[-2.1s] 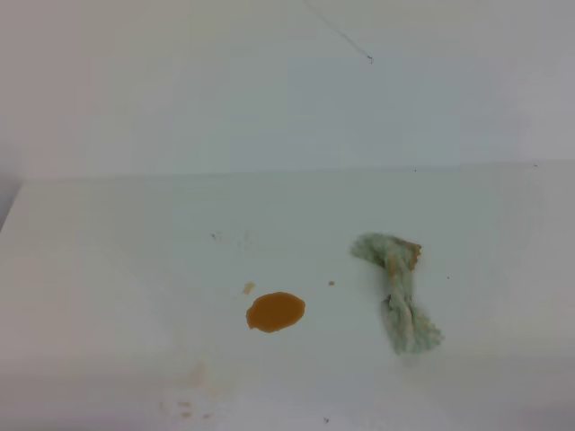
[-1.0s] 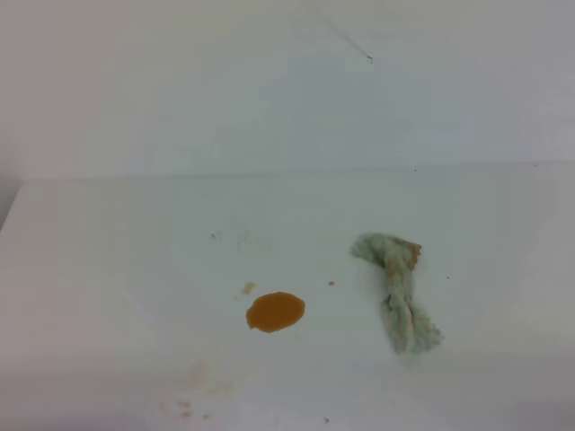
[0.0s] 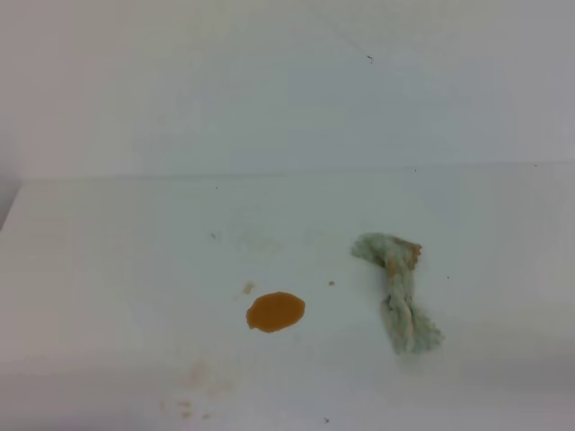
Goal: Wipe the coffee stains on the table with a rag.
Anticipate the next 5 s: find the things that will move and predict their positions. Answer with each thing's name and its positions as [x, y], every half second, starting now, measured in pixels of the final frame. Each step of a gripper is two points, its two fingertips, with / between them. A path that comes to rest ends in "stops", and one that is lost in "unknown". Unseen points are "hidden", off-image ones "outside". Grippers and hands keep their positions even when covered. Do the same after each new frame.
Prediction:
green rag: [399, 290] [399, 290] [399, 290] [399, 290] [399, 290] [399, 290] [400, 291] [377, 287] [326, 284] [307, 321] [287, 335]
black robot gripper: outside outside outside outside [465, 225]/[500, 238] [400, 236]/[423, 248] [378, 248]/[395, 258] [354, 256]/[365, 265] [295, 257]/[304, 267] [264, 296]/[272, 306] [234, 327]/[242, 338]

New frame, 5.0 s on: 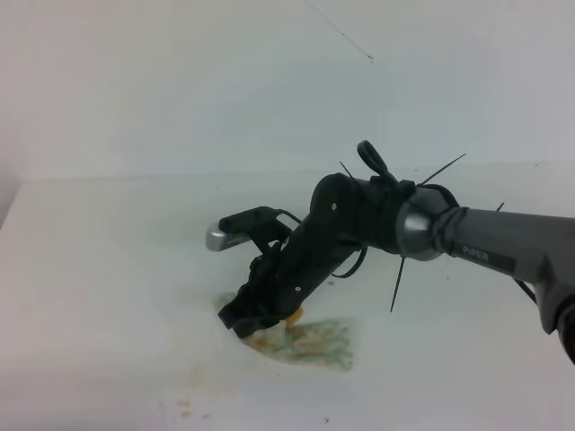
green rag: [287, 335] [310, 316] [323, 308] [302, 332] [307, 310] [355, 263] [389, 265] [422, 266] [441, 269] [438, 275] [438, 275]
black robot gripper: [234, 327]/[242, 338] [282, 294]/[290, 304] [307, 278]/[315, 287] [259, 312]/[267, 321] [290, 274]/[298, 282] [343, 224]/[351, 232] [376, 232]/[385, 241] [410, 241]/[418, 250] [437, 226]/[450, 236] [451, 187]/[474, 197] outside

